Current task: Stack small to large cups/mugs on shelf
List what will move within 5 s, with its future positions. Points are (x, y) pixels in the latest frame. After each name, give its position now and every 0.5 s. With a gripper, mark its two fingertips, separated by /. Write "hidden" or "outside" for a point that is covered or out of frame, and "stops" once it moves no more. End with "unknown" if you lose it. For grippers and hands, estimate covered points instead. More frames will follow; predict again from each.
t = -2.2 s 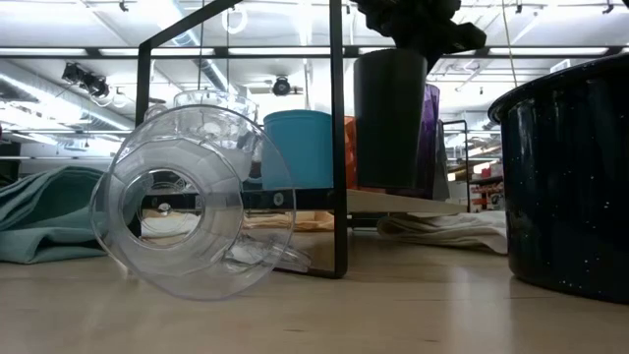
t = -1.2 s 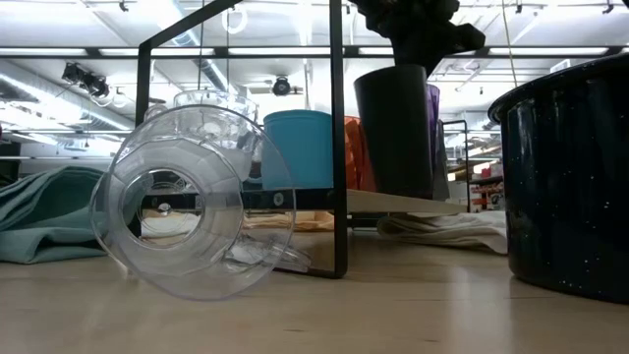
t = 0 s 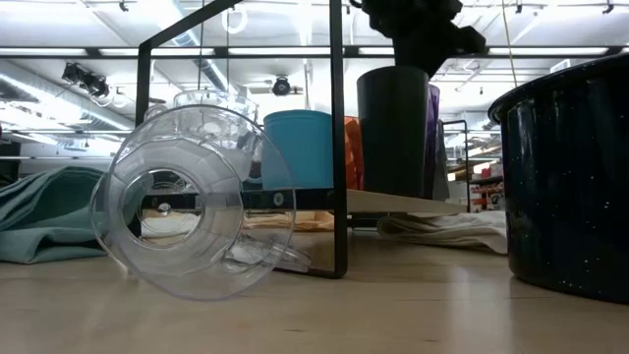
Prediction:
large dark speckled mug: (614, 177) (614, 177) (614, 177) (614, 177) (614, 177) (614, 177) (614, 177) (609, 177) (604, 174) (600, 172) (592, 175)
robot's right gripper: (403, 88)/(416, 94) outside/(450, 2) outside outside outside outside outside outside outside outside outside

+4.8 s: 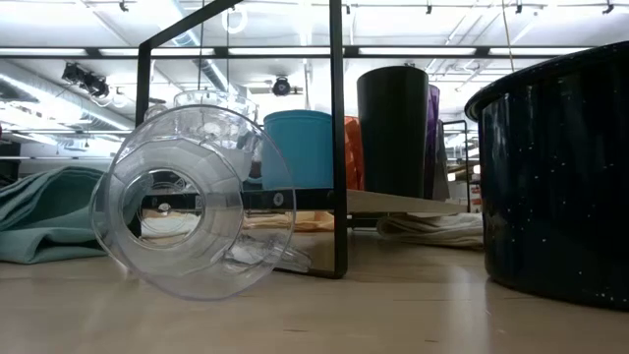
large dark speckled mug: (597, 175) (586, 176) (571, 177) (561, 168) (556, 147) (552, 125) (504, 83) (422, 61) (410, 63) (401, 57) (426, 31)
robot's right gripper: outside outside outside outside outside outside outside (511, 6)/(518, 18) (437, 30)/(443, 39) (436, 50)/(436, 50) outside

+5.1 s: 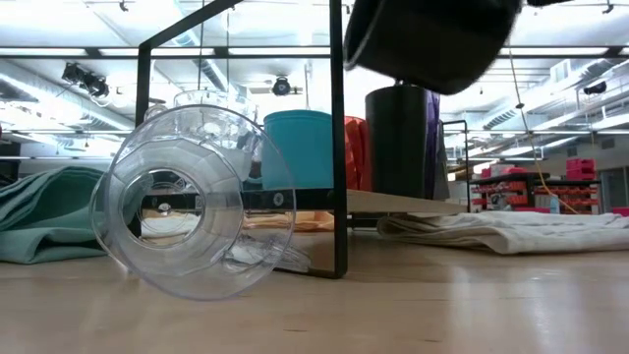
large dark speckled mug: (432, 25) hidden hidden hidden hidden (418, 61) (398, 89) (365, 102) (359, 112) (366, 122) (367, 129)
robot's right gripper: outside outside outside outside outside outside (399, 56)/(399, 56) (373, 56)/(373, 56) (352, 63)/(352, 63) (373, 92)/(373, 92) (374, 99)/(374, 116)

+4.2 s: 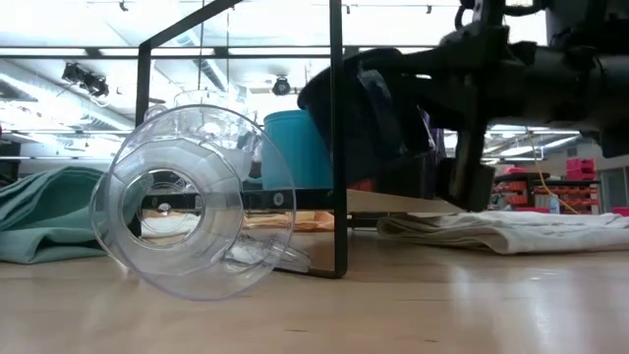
large dark speckled mug: (366, 118) (366, 125) (367, 132) (369, 138) (374, 137) stops
robot's right gripper: (363, 73)/(363, 73) (373, 94)/(373, 94) (374, 96)/(374, 120) (379, 92)/(379, 114) (394, 84)/(396, 106) (402, 98)/(405, 120) (393, 109)/(396, 130) (397, 95)/(402, 124) (408, 84)/(413, 119) outside outside

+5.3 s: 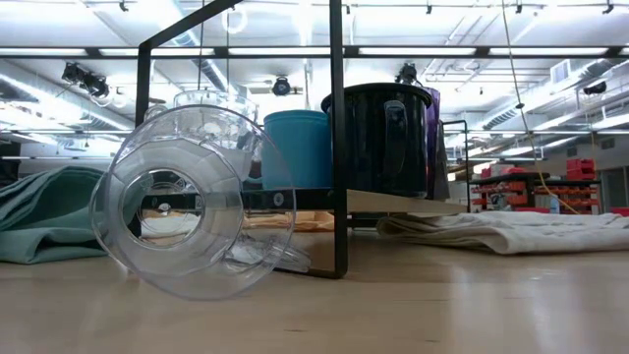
robot's right gripper: outside outside outside outside outside (208, 76)/(198, 60) (229, 116)/(197, 92) (292, 74)/(244, 59) (323, 137)/(270, 115) (253, 150)/(226, 130) (226, 151)/(209, 135)

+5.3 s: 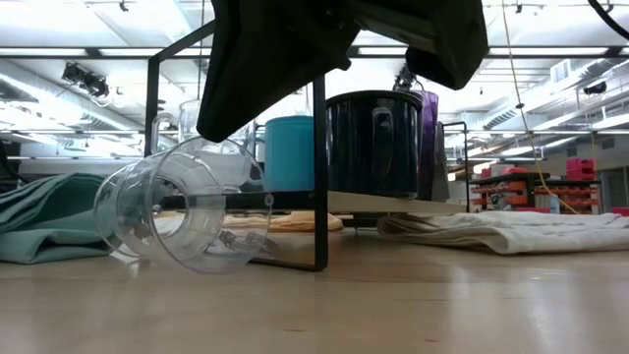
clear footed mug: (184, 206) (185, 204) (192, 203) (192, 203) (99, 188) (40, 194) hidden hidden hidden hidden hidden
robot's right gripper: (217, 140)/(216, 139) (217, 124)/(215, 122) outside (213, 92)/(185, 73) (226, 153)/(174, 110) (169, 105)/(151, 73) outside outside outside outside outside

